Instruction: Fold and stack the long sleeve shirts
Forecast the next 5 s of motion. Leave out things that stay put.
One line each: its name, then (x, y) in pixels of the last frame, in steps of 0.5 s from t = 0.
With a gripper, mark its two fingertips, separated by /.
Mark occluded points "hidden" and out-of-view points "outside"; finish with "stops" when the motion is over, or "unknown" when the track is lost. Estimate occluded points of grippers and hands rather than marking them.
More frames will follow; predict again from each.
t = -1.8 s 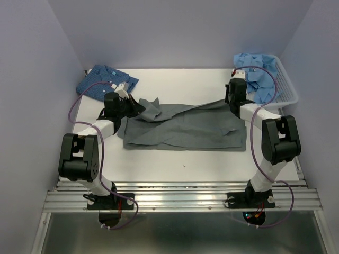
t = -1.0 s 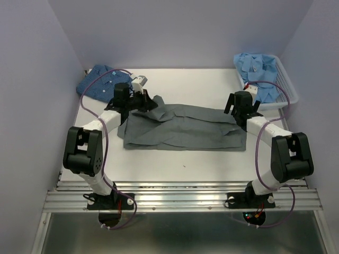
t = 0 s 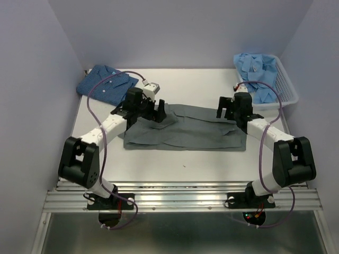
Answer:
robot's left gripper: (152, 111)/(166, 116) (128, 100)/(145, 99) (124, 108)/(139, 103) (130, 111)/(144, 106) (133, 112)/(146, 108) (132, 116)/(146, 111) (129, 114)/(143, 109) (127, 116)/(142, 110) (126, 117)/(141, 111) stops
robot's right gripper: (217, 111)/(233, 112) (177, 95)/(191, 91) (153, 110)/(165, 102) (168, 113)/(173, 110) (177, 102)/(178, 102) (161, 110)/(168, 107) (162, 148)/(170, 140) (157, 119)/(172, 111) (164, 121)/(178, 114) (167, 128)/(178, 123) (171, 125)/(172, 124)

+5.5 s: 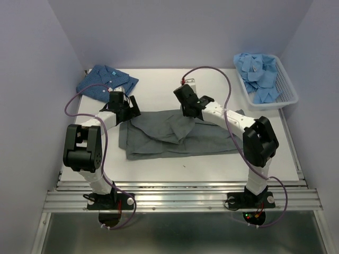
robot's left gripper: (126, 118)/(140, 113) (125, 118)/(140, 113) (125, 115)/(140, 110) (125, 113)/(139, 108) (132, 124)/(146, 119) (143, 133)/(155, 129) (145, 128)/(152, 125) (143, 125)/(149, 123) stops
robot's right gripper: (191, 110)/(191, 110) (218, 106)/(219, 106) (209, 105)/(210, 105) (207, 105)/(208, 104) (202, 100)/(203, 100) (194, 99)/(210, 97) (211, 109)/(228, 106) (194, 102)/(208, 97) (190, 89)/(205, 85) (188, 85)/(200, 89) (191, 93)/(191, 93)

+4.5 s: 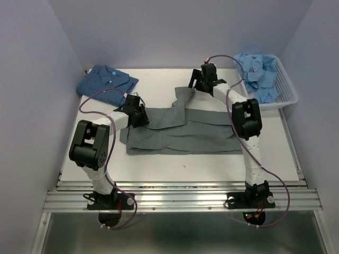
robot's right gripper: (188, 85)/(200, 89) (191, 93)/(191, 93) (215, 93)/(215, 93) (220, 102)/(220, 102) (209, 99)/(226, 99) (219, 115)/(235, 119) (211, 111)/(226, 114) (210, 113)/(223, 116) (217, 114)/(217, 114) (227, 110)/(227, 110) (236, 104)/(236, 104)

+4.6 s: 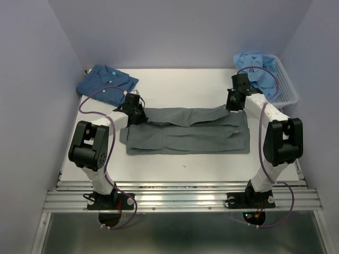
robot's left gripper: (147, 120)/(147, 120) (147, 120)/(147, 120) (147, 119)/(147, 119) (147, 116)/(147, 116) (145, 108)/(145, 108) (145, 118)/(145, 118) (145, 120)/(145, 120) (147, 114)/(147, 114) stops
robot's right gripper: (229, 109)/(229, 109) (237, 98)/(237, 98) (241, 101)/(241, 101) (243, 104)/(243, 104) (244, 86)/(244, 86) (242, 102)/(242, 102) (232, 106)/(241, 107) (190, 119)/(205, 108) (170, 131)/(183, 119) (182, 121)/(195, 112) (195, 118)/(198, 116)

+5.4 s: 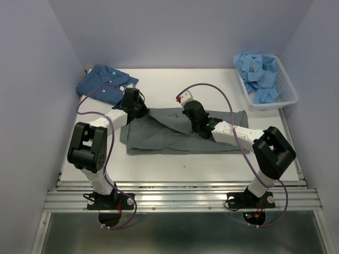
grey long sleeve shirt: (186, 132) (186, 132) (186, 132) (186, 132) (186, 130) (186, 131) (186, 132) (186, 132) (186, 132) (188, 132) (196, 129)
robot's left gripper: (149, 111)/(149, 111) (150, 111)/(150, 111) (150, 111)/(150, 111) (150, 111)/(150, 111) (154, 101)/(154, 101) (151, 119)/(151, 119) (149, 120)/(149, 120) (142, 129)/(151, 124) (140, 114)/(154, 107) (151, 125)/(165, 120) (157, 114)/(171, 110)
robot's right gripper: (198, 109)/(199, 109) (180, 133)/(184, 125) (183, 132)/(187, 126) (188, 120)/(188, 120) (198, 97)/(198, 97) (190, 126)/(190, 126) (188, 139)/(188, 139) (184, 151)/(193, 138) (195, 118)/(211, 115) (212, 121)/(226, 128) (225, 121)/(237, 130)

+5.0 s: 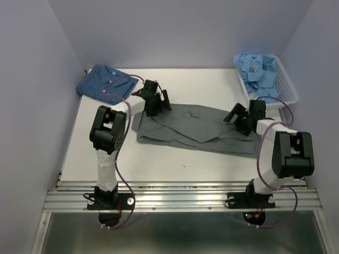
grey long sleeve shirt: (196, 129) (195, 128) (187, 131) (184, 132) (184, 132) (181, 130) (177, 126) (179, 126) stops
robot's left gripper: (157, 114)/(171, 110) (169, 92)/(182, 89) (169, 87)/(181, 83) (165, 81)/(180, 79) (149, 113)/(164, 109) (161, 97)/(175, 95) (163, 94)/(177, 91) (150, 94)/(164, 91) (148, 100)/(163, 97) (149, 143)/(164, 139) (153, 173)/(166, 169)
robot's right gripper: (225, 121)/(237, 130) (199, 139)/(214, 142) (187, 160)/(200, 156) (188, 129)/(205, 126) (185, 122)/(200, 120) (184, 126)/(198, 125) (184, 127)/(199, 126) (186, 123)/(200, 122) (188, 117)/(202, 116) (203, 134)/(219, 136) (206, 153)/(222, 158)

